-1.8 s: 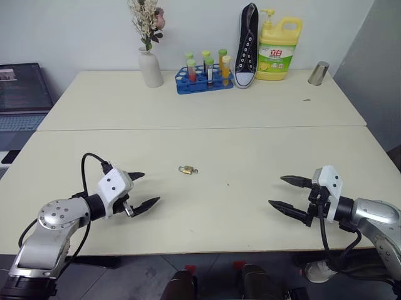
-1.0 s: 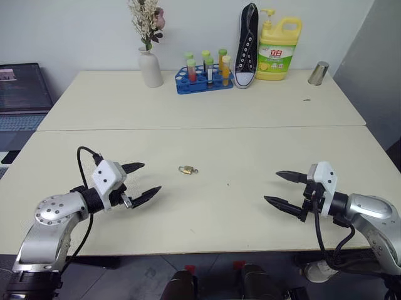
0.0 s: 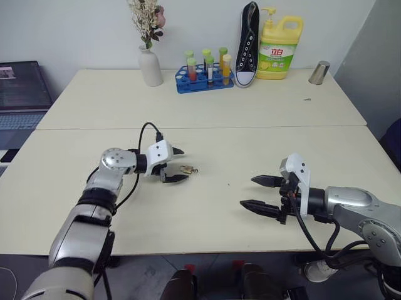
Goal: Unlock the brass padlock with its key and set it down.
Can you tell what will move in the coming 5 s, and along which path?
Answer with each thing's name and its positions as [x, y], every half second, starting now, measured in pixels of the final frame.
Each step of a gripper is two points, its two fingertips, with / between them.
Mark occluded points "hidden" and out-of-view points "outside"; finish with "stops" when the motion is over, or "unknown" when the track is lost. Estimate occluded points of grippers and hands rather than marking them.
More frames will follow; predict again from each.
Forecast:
brass padlock: [186, 169] [186, 170] [185, 172] [191, 175] [200, 174] [205, 172] stops
small metal key: [195, 171] [194, 172] [193, 173] [200, 176] [210, 176] [215, 174] stops
left gripper: [184, 152]/[189, 176] [188, 164]/[189, 176] [188, 169]/[189, 177] [195, 170]/[194, 179] [204, 169]/[202, 179] [209, 167]/[206, 177] stops
right gripper: [251, 179]/[239, 202] [255, 173]/[243, 197] [259, 170]/[246, 196] [262, 173]/[250, 199] [242, 171]/[232, 195] [220, 168]/[212, 186] [215, 172]/[212, 176] [215, 174]/[214, 175] [215, 175]/[214, 176] [214, 175]/[214, 175] [214, 174]/[213, 173]

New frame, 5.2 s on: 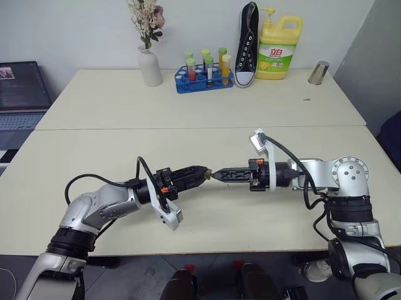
brass padlock: [204, 174] [202, 170] [205, 170] [206, 170] [207, 170] [213, 169] [219, 171] [217, 176] stops
small metal key: [214, 175] [212, 171] [215, 172] [216, 172] [217, 172] [224, 171] [231, 172] [228, 178] stops
left gripper: [208, 168]/[206, 178] [206, 164]/[204, 174] [208, 164]/[206, 175] [207, 166]/[207, 181] [206, 167]/[208, 187] [204, 169]/[211, 198] [202, 164]/[202, 162] [213, 171]/[213, 169] [216, 179]/[216, 176] [219, 186]/[219, 184] [217, 175]/[217, 172]
right gripper: [212, 176]/[211, 175] [229, 163]/[217, 178] [211, 161]/[199, 179] [211, 164]/[202, 178] [210, 168]/[205, 176] [216, 168]/[214, 173] [222, 170]/[221, 176] [220, 175]/[217, 181] stops

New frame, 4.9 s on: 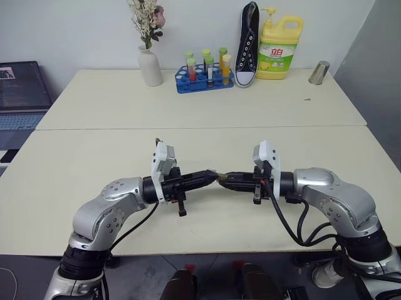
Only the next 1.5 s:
brass padlock: [218, 176] [220, 178] [226, 184] [224, 184]
small metal key: [230, 179] [231, 181] [237, 187] [234, 187]
left gripper: [218, 176]/[217, 173] [212, 176]/[212, 178] [203, 188]/[203, 212] [204, 186]/[204, 222]
right gripper: [221, 176]/[218, 182] [223, 179]/[221, 185] [228, 186]/[227, 191] [227, 185]/[226, 190]

